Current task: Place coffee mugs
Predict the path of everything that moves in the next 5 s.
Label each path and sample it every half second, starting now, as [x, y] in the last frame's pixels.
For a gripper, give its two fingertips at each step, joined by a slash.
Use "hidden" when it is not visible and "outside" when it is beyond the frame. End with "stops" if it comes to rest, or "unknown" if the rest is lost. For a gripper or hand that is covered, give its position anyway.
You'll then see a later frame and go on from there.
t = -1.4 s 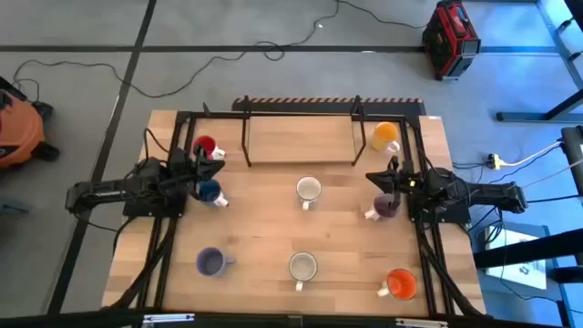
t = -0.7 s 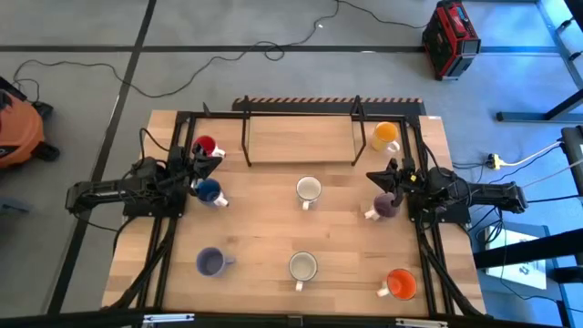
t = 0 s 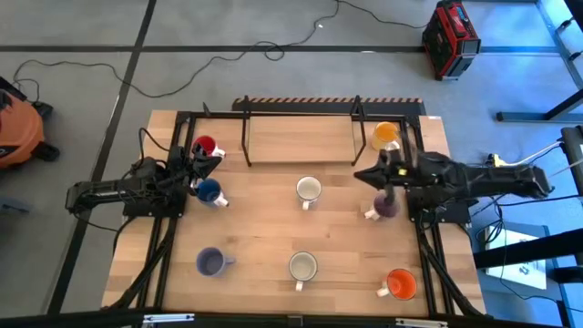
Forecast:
white patterned mug: [309, 191] [309, 191] [309, 191] [309, 191] [309, 191] [309, 191] [309, 192] [310, 192] [297, 190] [302, 187] [307, 184]
robot's right gripper: [352, 177]/[352, 177] [321, 197]/[321, 197] [312, 214]/[312, 212] [311, 217]/[315, 208] [305, 218]/[308, 209] [300, 211]/[304, 203] [294, 209]/[297, 203] [296, 208]/[296, 208] [288, 210]/[288, 210] [286, 213]/[286, 212] [302, 211]/[302, 202]

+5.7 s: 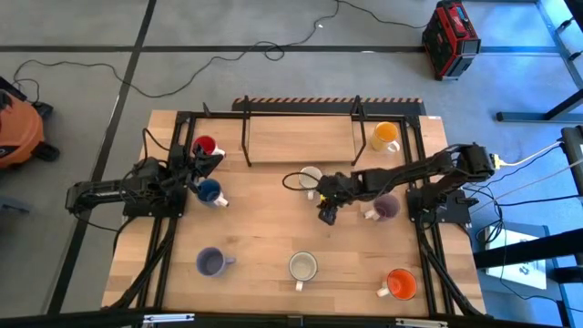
white patterned mug: [311, 180] [311, 180] [311, 179] [312, 179] [312, 179] [311, 177] [310, 176] [310, 175] [316, 165] [325, 148] [333, 136]
robot's right gripper: [316, 209]/[320, 201] [310, 206]/[317, 200] [308, 197]/[316, 192] [315, 199]/[323, 193] [310, 198]/[318, 192] [310, 189]/[318, 184] [312, 190]/[314, 188] [312, 188]/[314, 187] [314, 178]/[316, 177] [322, 150]/[325, 149] [323, 142]/[324, 142]

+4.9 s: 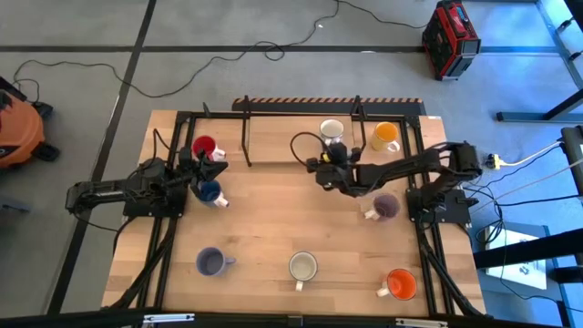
white patterned mug: [332, 135] [337, 139] [330, 149] [314, 164] [297, 178] [293, 189] [293, 188] [295, 181] stops
robot's right gripper: [323, 144]/[325, 143] [324, 139]/[324, 139] [306, 149]/[306, 149] [290, 183]/[290, 183] [282, 197]/[282, 197] [281, 205]/[282, 203] [289, 207]/[292, 199] [306, 193]/[311, 186] [299, 209]/[304, 202] [296, 208]/[304, 198] [290, 197]/[301, 189]

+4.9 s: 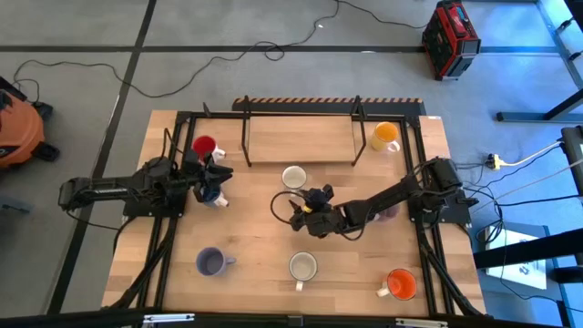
white patterned mug: [294, 180] [294, 178] [294, 178] [294, 178] [295, 174] [295, 173] [291, 175] [287, 177] [281, 175] [281, 164] [279, 152]
robot's right gripper: [290, 200]/[300, 191] [298, 194]/[310, 186] [291, 198]/[303, 190] [291, 193]/[301, 188] [295, 188]/[298, 186] [295, 188]/[297, 187] [289, 192]/[291, 190] [288, 192]/[290, 191] [282, 190]/[284, 189] [281, 179]/[283, 178] [281, 167]/[283, 166]

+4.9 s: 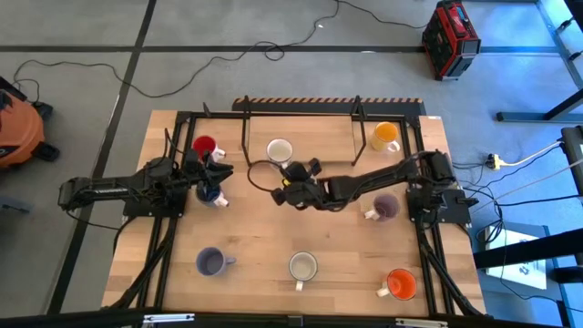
white patterned mug: [280, 154] [279, 143] [279, 123] [269, 115] [262, 117] stops
robot's left gripper: [233, 168]/[233, 172] [233, 168]/[233, 172] [233, 168]/[233, 172] [233, 168]/[233, 172] [233, 167]/[233, 171] [233, 167]/[233, 171] [233, 167]/[233, 171] [233, 165]/[233, 169] [238, 179]/[237, 184] [261, 210]/[261, 216] [279, 247]/[278, 253]
robot's right gripper: [281, 169]/[283, 168] [280, 157]/[282, 155] [280, 137]/[281, 136] [268, 127]/[270, 126] [261, 128]/[263, 128] [260, 128]/[264, 126] [257, 133]/[264, 128] [266, 148]/[273, 139] [291, 211]/[293, 200] [320, 273]/[320, 261] [328, 303]/[327, 290]

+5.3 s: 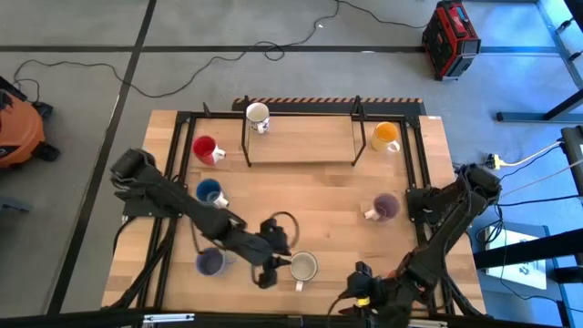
wide cream mug: [302, 268] [302, 268] [302, 268] [302, 266] [307, 244] [311, 227] [312, 228] [312, 227] [311, 226] stops
robot's left gripper: [291, 256]/[291, 263] [300, 249]/[302, 260] [303, 251]/[304, 261] [305, 251]/[305, 252] [309, 221]/[309, 222] [308, 213]/[310, 217] [305, 208]/[307, 215] [275, 230]/[273, 238] [248, 222]/[246, 229] [246, 220]/[243, 228] [243, 221]/[240, 228]
robot's right gripper: [339, 311]/[340, 299] [342, 311]/[344, 299] [341, 308]/[343, 296] [340, 305]/[342, 294] [335, 296]/[338, 284] [334, 294]/[338, 282] [333, 290]/[337, 278] [317, 267]/[325, 256] [309, 250]/[316, 243] [312, 241]/[316, 238] [312, 242]/[314, 240]

